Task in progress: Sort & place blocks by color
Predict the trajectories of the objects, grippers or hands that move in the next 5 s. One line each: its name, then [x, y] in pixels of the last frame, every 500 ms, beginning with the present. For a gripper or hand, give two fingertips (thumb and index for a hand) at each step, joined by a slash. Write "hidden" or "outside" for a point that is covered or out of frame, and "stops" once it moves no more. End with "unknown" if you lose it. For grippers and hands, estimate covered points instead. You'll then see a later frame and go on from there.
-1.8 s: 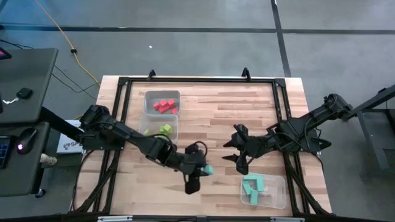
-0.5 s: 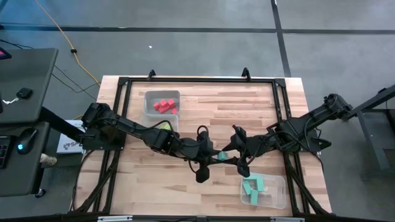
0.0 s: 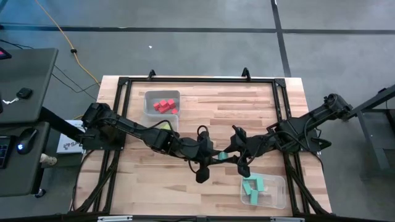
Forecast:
teal block: [223, 156] [223, 156] [225, 156] [236, 162] hidden hidden hidden hidden hidden hidden hidden
teal block: [254, 197] [254, 197] [254, 197] [254, 197] hidden hidden hidden hidden hidden hidden [262, 197]
teal block: [247, 187] [247, 187] [247, 187] [247, 187] hidden hidden hidden hidden hidden hidden [258, 190]
robot's left gripper: [223, 160]/[223, 160] [223, 159]/[223, 161] [223, 157]/[223, 163] [219, 154]/[219, 163] [216, 154]/[217, 162] [216, 154]/[217, 163] [216, 155]/[217, 163] [215, 156]/[216, 165] [212, 156]/[213, 164] [205, 152]/[205, 160] [188, 139]/[188, 147]
robot's right gripper: [223, 161]/[223, 154] [223, 159]/[223, 154] [222, 159]/[223, 154] [233, 165]/[234, 161] [246, 176]/[248, 172] [252, 189]/[254, 185] [250, 188]/[252, 184] [250, 189]/[253, 185] [249, 195]/[254, 187] [247, 188]/[252, 180] [242, 172]/[248, 164]

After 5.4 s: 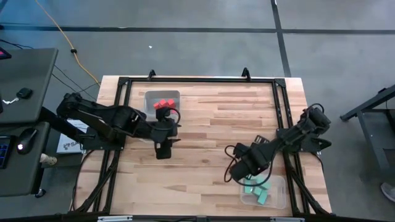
robot's left gripper: [180, 130]/[181, 139] [179, 128]/[180, 137] [180, 127]/[180, 136] [180, 127]/[180, 136] [180, 127]/[180, 136] [180, 127]/[180, 135] [180, 127]/[180, 135] [180, 127]/[180, 135] [180, 126]/[180, 135] [180, 125]/[181, 134] [179, 112]/[182, 119]
robot's right gripper: [249, 160]/[253, 152] [257, 154]/[261, 146] [260, 153]/[263, 146] [257, 151]/[259, 144] [260, 154]/[262, 147] [261, 155]/[262, 148] [261, 155]/[263, 148] [263, 153]/[263, 149] [262, 153]/[263, 149] [258, 154]/[259, 150] [240, 150]/[241, 147]

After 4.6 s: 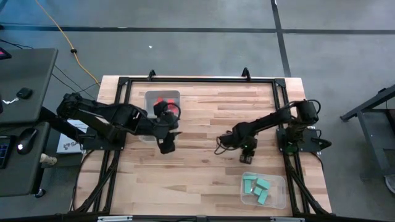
green block: hidden hidden hidden hidden hidden [186, 96] [171, 108] [167, 114] [167, 118] [166, 122] [169, 127]
robot's left gripper: [180, 123]/[181, 132] [179, 111]/[183, 118] [180, 106]/[184, 111] [190, 97]/[195, 99] [181, 90]/[185, 93] [160, 82]/[165, 86] [151, 84]/[156, 88] [149, 85]/[153, 90] stops
robot's right gripper: [254, 154]/[255, 150] [235, 149]/[236, 146] [215, 131]/[216, 127] [213, 112]/[214, 108] [212, 106]/[213, 102] [188, 103]/[189, 99] [167, 113]/[169, 110] [167, 129]/[169, 127] stops

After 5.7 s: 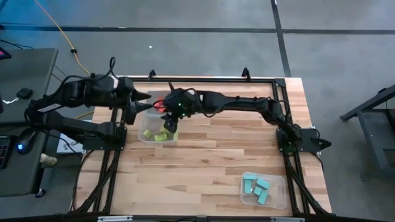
robot's left gripper: [151, 98]/[153, 104] [147, 107]/[147, 113] [154, 119]/[153, 126] [157, 127]/[156, 133] stops
robot's right gripper: [161, 118]/[163, 113] [170, 109]/[173, 103] [167, 103]/[170, 97] [174, 95]/[177, 88] [208, 83]/[212, 75] [234, 89]/[237, 82] [244, 112]/[245, 106] [249, 123]/[249, 117] [251, 127]/[251, 121] [248, 128]/[248, 123] [248, 128]/[248, 123]

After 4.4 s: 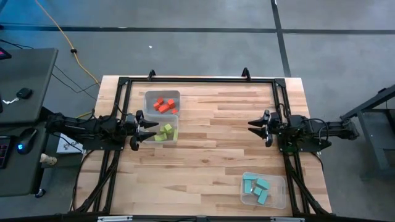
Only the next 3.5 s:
human hand: outside outside outside [0, 189]/[6, 182] [3, 170]/[13, 161] [10, 148]/[21, 137] [15, 142]/[24, 132] [15, 142]/[25, 133]

